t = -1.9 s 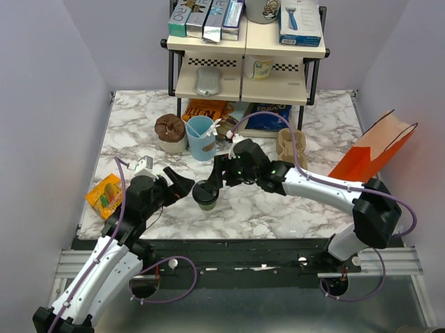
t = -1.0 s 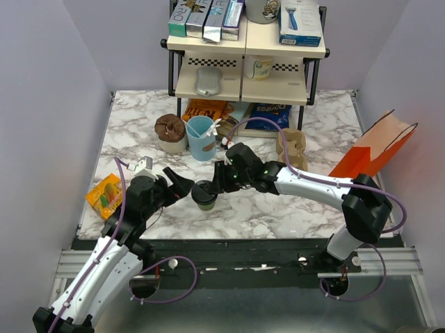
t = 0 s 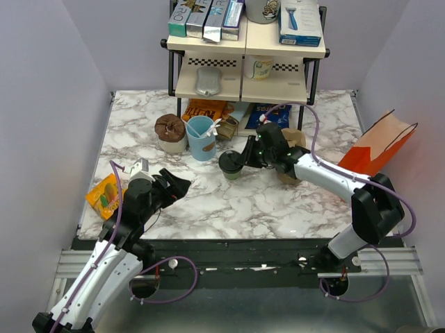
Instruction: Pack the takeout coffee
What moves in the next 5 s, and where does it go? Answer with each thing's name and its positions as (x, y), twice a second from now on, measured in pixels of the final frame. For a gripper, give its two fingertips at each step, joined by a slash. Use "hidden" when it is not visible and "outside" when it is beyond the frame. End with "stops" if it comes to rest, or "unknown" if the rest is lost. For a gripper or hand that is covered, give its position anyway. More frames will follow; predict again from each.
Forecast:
green coffee cup with black lid: (231, 164) (247, 140) (247, 140) (248, 140) (248, 140) (248, 140) (248, 140) (248, 140) (248, 140) hidden hidden
orange paper bag: (369, 156) (369, 156) (369, 156) (369, 156) (369, 156) (369, 156) (367, 157) (368, 148) (344, 109) (288, 120) (240, 164)
robot's left gripper: (173, 190)/(189, 182) (173, 191)/(189, 182) (174, 193)/(190, 183) (174, 193)/(190, 184) (174, 193)/(191, 184) (174, 194)/(191, 184) (174, 194)/(191, 184) (174, 194)/(191, 185) (174, 194)/(191, 184) (173, 194)/(189, 185) (159, 190)/(177, 180)
robot's right gripper: (238, 160)/(243, 161) (252, 137)/(258, 139) (253, 125)/(273, 131) (278, 122)/(300, 127) (321, 106)/(349, 116) (345, 119)/(373, 132) (352, 141)/(357, 143) (368, 135)/(368, 135) (352, 106)/(352, 106) (312, 131)/(312, 131) (263, 172)/(263, 172)

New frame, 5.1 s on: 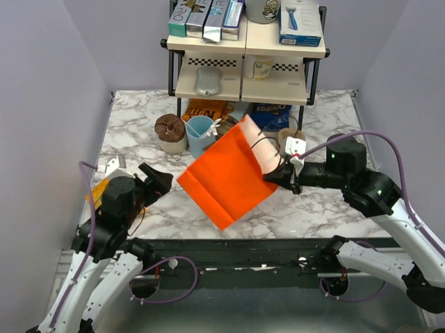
orange paper bag: (232, 173) (237, 186) (230, 195) stops
robot's left gripper: (153, 187)/(171, 175) (138, 192)/(156, 179) (139, 193)/(158, 180) (145, 190)/(164, 177) (150, 187)/(169, 175) (155, 182)/(175, 170) (154, 186)/(173, 174) stops
robot's right gripper: (263, 178)/(263, 178) (259, 190)/(259, 190) (246, 201)/(246, 191) (253, 189)/(260, 157) (268, 136)/(293, 126) (282, 133)/(308, 132) (277, 150)/(297, 150) (280, 143)/(292, 140) (279, 142)/(288, 139) (279, 142)/(286, 140) (278, 144)/(284, 142)

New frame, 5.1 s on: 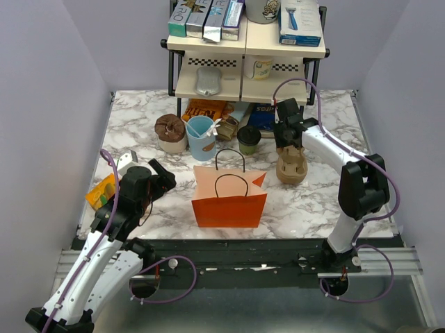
single cardboard cup carrier: (291, 155) (291, 155) (291, 155) (291, 148) (304, 173) (317, 198) (312, 204) (303, 204) stops
robot's left gripper: (153, 187)/(173, 175) (153, 187)/(173, 175) (153, 187)/(173, 175) (153, 186)/(173, 175) (153, 186)/(173, 174) (155, 186)/(174, 175) (154, 186)/(173, 175) (154, 185)/(173, 173) (152, 182)/(171, 170) (159, 176)/(179, 170) (199, 146)/(216, 160)
robot's right gripper: (279, 144)/(284, 143) (280, 143)/(283, 142) (281, 143)/(281, 143) (285, 133)/(285, 133) (297, 137)/(297, 137) (318, 179)/(318, 179) (304, 187)/(309, 188) (293, 173)/(316, 178) (285, 160)/(308, 161) (280, 157)/(302, 152) (280, 162)/(301, 162)

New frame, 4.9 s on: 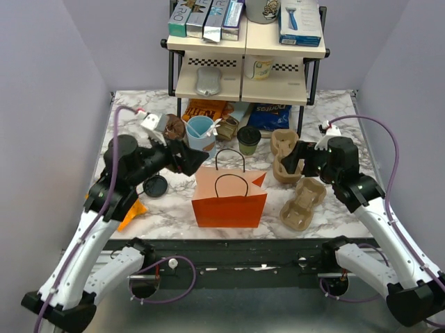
orange paper bag: (229, 196) (229, 198) (232, 200) (233, 199) (233, 197) (233, 197) (235, 186) (233, 181) (228, 183) stops
robot's left gripper: (189, 144)/(208, 153) (207, 149)/(220, 166) (217, 153)/(227, 171) (216, 152)/(228, 172) (219, 151)/(229, 173) (225, 154)/(232, 172) (230, 166)/(230, 166) (226, 166)/(226, 166) (225, 167)/(225, 167) (224, 165)/(224, 165) (224, 174)/(224, 174)
robot's right gripper: (282, 160)/(304, 160) (277, 166)/(297, 164) (276, 168)/(295, 164) (277, 168)/(296, 164) (275, 169)/(293, 164) (274, 169)/(293, 165) (279, 162)/(298, 152) (263, 156)/(281, 141) (252, 159)/(273, 145) (245, 168)/(264, 154) (265, 152)/(283, 148)

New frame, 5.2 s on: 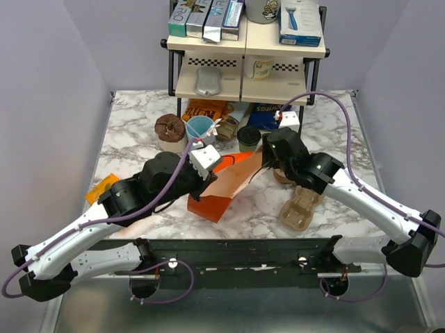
orange paper bag: (225, 183) (227, 183) (240, 196) (244, 192) (248, 187) (247, 185) (239, 185) (242, 183) (242, 182) (244, 183) (246, 185)
robot's left gripper: (218, 177)/(218, 177) (216, 179)/(216, 179) (224, 179)/(224, 179) (231, 180)/(231, 180) (236, 177)/(236, 177) (232, 180)/(233, 180) (211, 183)/(235, 195) (199, 169)/(220, 181) (215, 170)/(245, 178) (216, 175)/(244, 181) (227, 179)/(230, 179)
robot's right gripper: (266, 152)/(283, 151) (266, 151)/(288, 152) (253, 147)/(273, 141) (281, 149)/(303, 153) (272, 166)/(293, 169) (272, 171)/(272, 171) (262, 165)/(262, 165) (268, 155)/(268, 155) (268, 151)/(268, 151) (267, 154)/(267, 154) (266, 160)/(266, 160)

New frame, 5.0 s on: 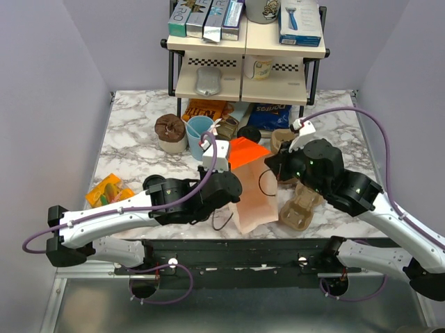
orange paper bag: (246, 185) (238, 189) (226, 197) (218, 204) (220, 204) (223, 203) (224, 203) (227, 200) (236, 192) (236, 189) (236, 187)
single cardboard cup carrier: (303, 204) (303, 204) (303, 204) (303, 204) (303, 204) (303, 205) (301, 203) (299, 187) (287, 184) (281, 223) (251, 234)
robot's left gripper: (227, 179)/(230, 179) (221, 179)/(221, 179) (207, 184)/(207, 184) (200, 187)/(200, 187) (206, 185)/(206, 185) (208, 184)/(208, 184) (208, 183)/(208, 183) (212, 180)/(212, 180) (221, 170)/(221, 170) (221, 162)/(221, 162) (220, 164)/(220, 164)
robot's right gripper: (266, 160)/(266, 160) (258, 176)/(277, 162) (282, 166)/(307, 163) (290, 184)/(313, 176) (296, 208)/(309, 188) (296, 214)/(306, 198) (299, 210)/(304, 202) (298, 186)/(303, 176) (290, 189)/(290, 173) (285, 228)/(275, 212) (247, 233)/(238, 220)

